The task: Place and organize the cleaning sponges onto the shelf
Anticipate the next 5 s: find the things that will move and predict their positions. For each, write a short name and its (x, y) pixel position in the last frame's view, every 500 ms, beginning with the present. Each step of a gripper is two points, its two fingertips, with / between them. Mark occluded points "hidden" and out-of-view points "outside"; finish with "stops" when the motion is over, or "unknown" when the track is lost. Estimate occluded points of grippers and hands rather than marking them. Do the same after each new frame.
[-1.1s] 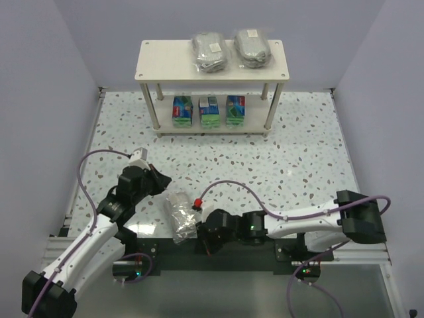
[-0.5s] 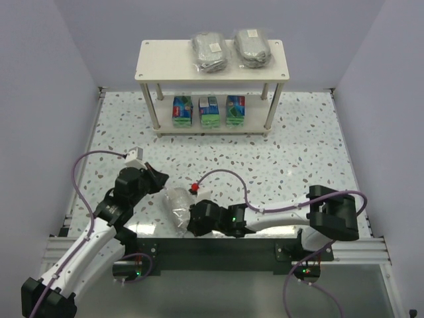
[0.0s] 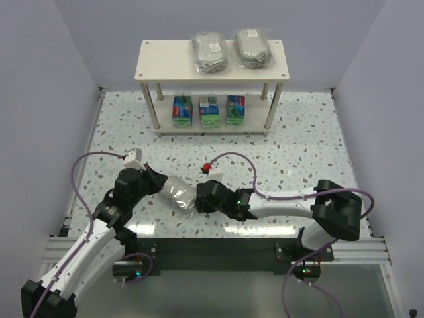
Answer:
silver sponge pack in clear wrap: (179, 194) (179, 194) (179, 194) (181, 192) (181, 175) (162, 85) (151, 59) (167, 53) (162, 48) (169, 52) (172, 52)
robot's left gripper: (166, 176)/(166, 176) (166, 179)/(166, 179) (166, 181)/(166, 181) (167, 182)/(167, 182) (151, 160)/(151, 160) (145, 165)/(145, 165) (144, 169)/(144, 169) (142, 171)/(142, 171) (142, 172)/(142, 172) (140, 170)/(141, 170) (133, 172)/(145, 167)
robot's right gripper: (195, 204)/(202, 202) (188, 204)/(205, 205) (189, 201)/(199, 206) (196, 203)/(196, 203) (192, 180)/(192, 180) (180, 93)/(180, 93) (155, 67)/(156, 67) (169, 65)/(169, 65) (167, 69)/(167, 69) (169, 60)/(172, 64) (167, 64)/(181, 76)

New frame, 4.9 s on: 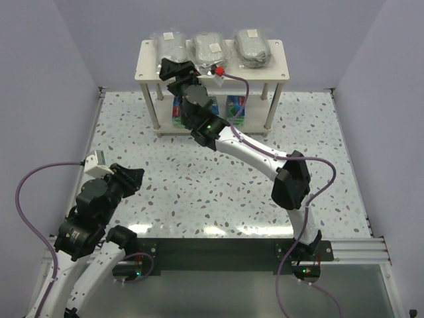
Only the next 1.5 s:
robot's left gripper: (136, 171)/(142, 169) (131, 171)/(151, 164) (146, 161)/(165, 158) (152, 157)/(172, 157)
robot's right gripper: (165, 58)/(178, 70) (179, 89)/(196, 95) (219, 159)/(240, 156) (246, 170)/(267, 167)

